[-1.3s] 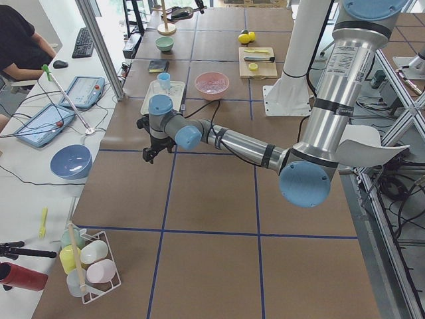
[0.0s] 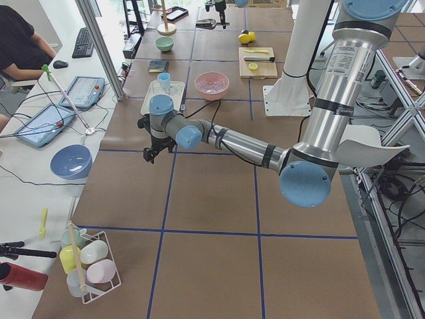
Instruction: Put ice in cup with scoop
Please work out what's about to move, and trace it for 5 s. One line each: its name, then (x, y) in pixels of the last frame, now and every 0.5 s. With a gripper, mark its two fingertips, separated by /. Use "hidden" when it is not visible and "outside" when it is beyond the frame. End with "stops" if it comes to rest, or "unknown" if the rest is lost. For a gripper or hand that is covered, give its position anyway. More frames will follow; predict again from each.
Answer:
metal scoop: (209, 24) (212, 32) (214, 40) (214, 41) stops
robot's left gripper: (153, 162)/(169, 152) (152, 160)/(169, 150) (151, 158)/(167, 148) (150, 157)/(167, 147) (149, 156)/(166, 147) (149, 156)/(166, 146) (149, 156)/(166, 147) (148, 157)/(165, 147) (135, 162)/(153, 151) (128, 186)/(146, 170) (138, 208)/(153, 189)
robot's right gripper: (226, 30)/(226, 28) (229, 41)/(229, 39) (230, 44)/(230, 42) (230, 45)/(229, 44) (230, 45)/(230, 44) (230, 46)/(229, 42) (223, 37)/(223, 31) (210, 25)/(210, 20) (207, 22)/(207, 16) (206, 18)/(207, 13) (206, 10)/(205, 5)

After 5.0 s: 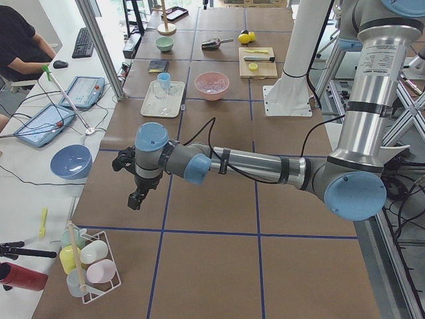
robot's left gripper: (139, 208)/(154, 190) (149, 219)/(161, 198) (176, 232)/(185, 208) (177, 231)/(186, 207) (176, 235)/(185, 211) (176, 234)/(185, 210) (176, 233)/(182, 209) (175, 233)/(181, 208) stops

